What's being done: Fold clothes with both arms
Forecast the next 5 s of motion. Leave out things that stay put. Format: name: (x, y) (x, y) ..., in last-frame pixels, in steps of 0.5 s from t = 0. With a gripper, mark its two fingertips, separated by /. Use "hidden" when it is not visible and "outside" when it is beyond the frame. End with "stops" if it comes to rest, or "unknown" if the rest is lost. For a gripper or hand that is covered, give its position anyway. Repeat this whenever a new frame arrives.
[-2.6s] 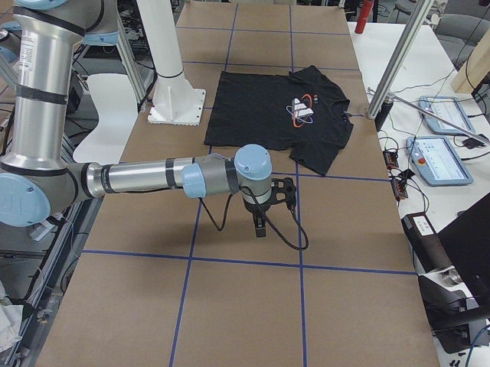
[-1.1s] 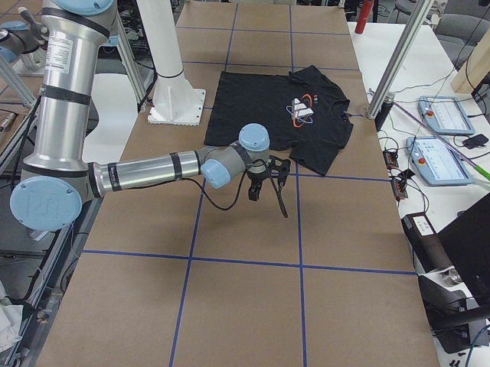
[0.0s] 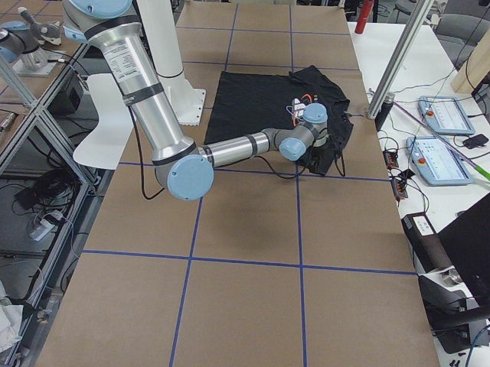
robot's left gripper: outside outside outside outside outside outside outside outside outside/(282, 2) (302, 16)/(299, 21) (311, 33)/(310, 39)
robot's right gripper: (321, 158)/(315, 173) (327, 163)/(323, 176) (329, 163)/(326, 176) (327, 167)/(325, 178) (326, 172)/(325, 177) (327, 165)/(326, 166) (324, 138)/(324, 138) (327, 125)/(327, 125) stops

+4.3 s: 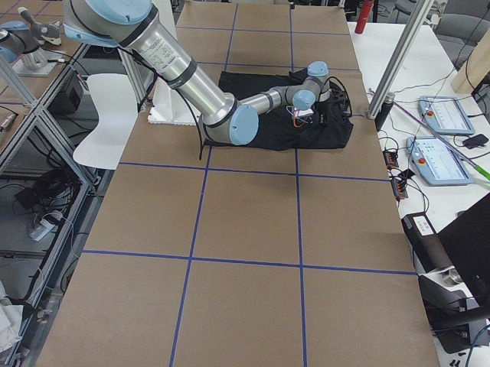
robot's left gripper: (295, 6)/(292, 10) (308, 26)/(305, 31) (314, 39)/(312, 44) (310, 50)/(308, 55) (308, 58)/(306, 63) (309, 63)/(307, 67) (311, 64)/(310, 67) (311, 65)/(310, 68) (311, 67)/(311, 67) (313, 64)/(313, 64) (315, 69)/(315, 69)
robot's right gripper: (325, 126)/(325, 126) (324, 124)/(324, 125) (326, 122)/(325, 124) (319, 108)/(316, 122) (301, 118)/(298, 134) (292, 127)/(287, 143) (290, 130)/(286, 147) (291, 131)/(287, 148) (291, 131)/(287, 147) (293, 131)/(289, 147) (296, 135)/(291, 152)

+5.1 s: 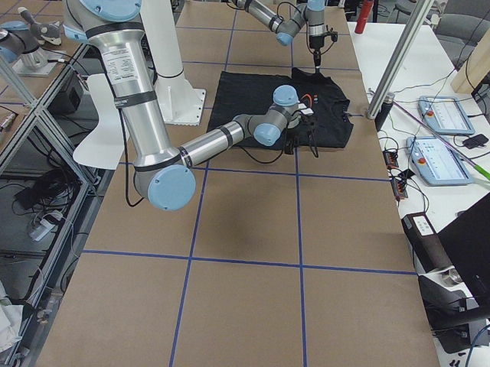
robot's left gripper: (316, 73)/(316, 73) (319, 81)/(319, 81) (319, 78)/(321, 81) (302, 61)/(304, 64) (286, 52)/(288, 53) (278, 52)/(280, 53) (276, 52)/(277, 53) (272, 52)/(274, 54) (268, 54)/(270, 56) (266, 56)/(267, 58) (263, 58)/(265, 60)
robot's right gripper: (296, 136)/(291, 153) (296, 139)/(291, 156) (296, 137)/(290, 154) (268, 134)/(257, 149) (234, 134)/(221, 146) (212, 133)/(201, 145) (208, 136)/(198, 146) (208, 138)/(199, 147) (209, 141)/(206, 145) stops

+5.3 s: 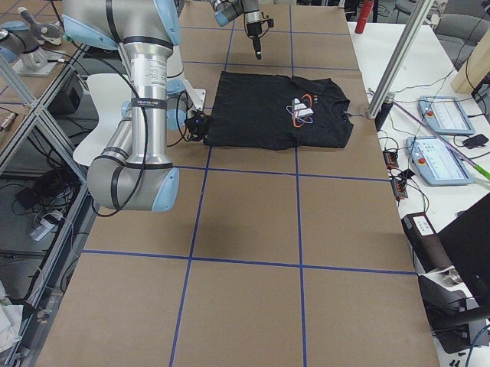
robot's left gripper: (257, 58)/(258, 60) (236, 63)/(238, 66) (225, 67)/(227, 71) (223, 74)/(224, 77) (223, 74)/(223, 76) (223, 74)/(223, 76) (223, 75)/(223, 75) (223, 71)/(223, 71) (220, 68)/(220, 68) (218, 63)/(218, 63) (235, 57)/(235, 57)
robot's right gripper: (206, 142)/(205, 143) (208, 139)/(208, 139) (209, 138)/(208, 138) (208, 139)/(208, 139) (208, 139)/(208, 139) (208, 140)/(208, 140) (208, 140)/(208, 140) (208, 139)/(208, 139) (201, 138)/(201, 138) (198, 133)/(198, 133) (217, 131)/(217, 131)

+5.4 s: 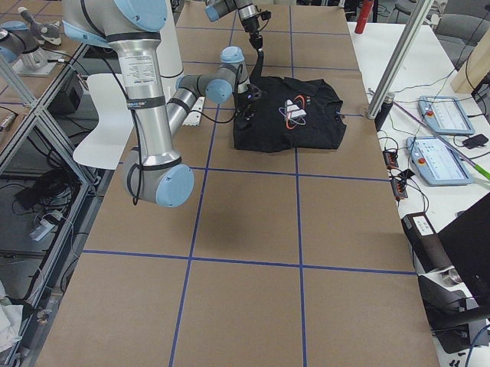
black printed T-shirt: (289, 112) (297, 113) (303, 113) stops
robot's left gripper: (259, 57)/(260, 57) (287, 54)/(287, 54) (301, 59)/(301, 59) (310, 64)/(310, 64) (318, 68)/(318, 68) (322, 67)/(325, 68) (323, 60)/(331, 62) (323, 58)/(331, 59) (321, 56)/(328, 57) stops
robot's right gripper: (249, 123)/(249, 123) (277, 129)/(276, 129) (297, 136)/(297, 136) (314, 142)/(314, 142) (321, 148)/(321, 148) (330, 149)/(330, 149) (339, 130)/(328, 140) (308, 135)/(294, 147) (285, 134)/(271, 145) (279, 132)/(266, 144) (277, 135)/(265, 145)

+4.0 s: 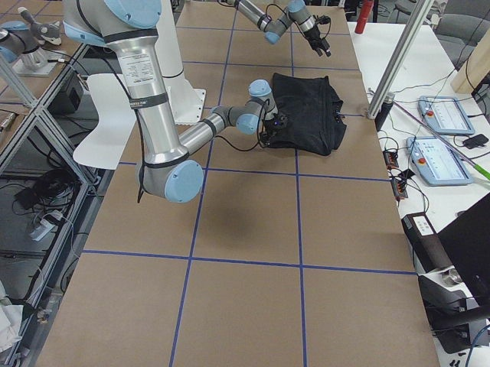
black printed T-shirt: (305, 114) (305, 114) (305, 114) (305, 114) (304, 115) (293, 119) (271, 124) (259, 127) stops
robot's left gripper: (321, 56)/(328, 57) (320, 56)/(328, 56) (319, 56)/(326, 57) (319, 56)/(326, 57) (319, 56)/(326, 57) (319, 55)/(327, 56) (314, 55)/(321, 54) (299, 58)/(306, 57) (277, 68)/(284, 70) (267, 78)/(273, 81) (267, 82)/(272, 85)
robot's right gripper: (286, 134)/(272, 146) (280, 132)/(266, 144) (277, 135)/(265, 145) (276, 138)/(266, 146) (270, 143)/(270, 143) (248, 139)/(248, 140) (203, 123)/(203, 124) (205, 114)/(197, 119) (230, 106)/(214, 116) (251, 106)/(235, 117) (252, 107)/(236, 117)

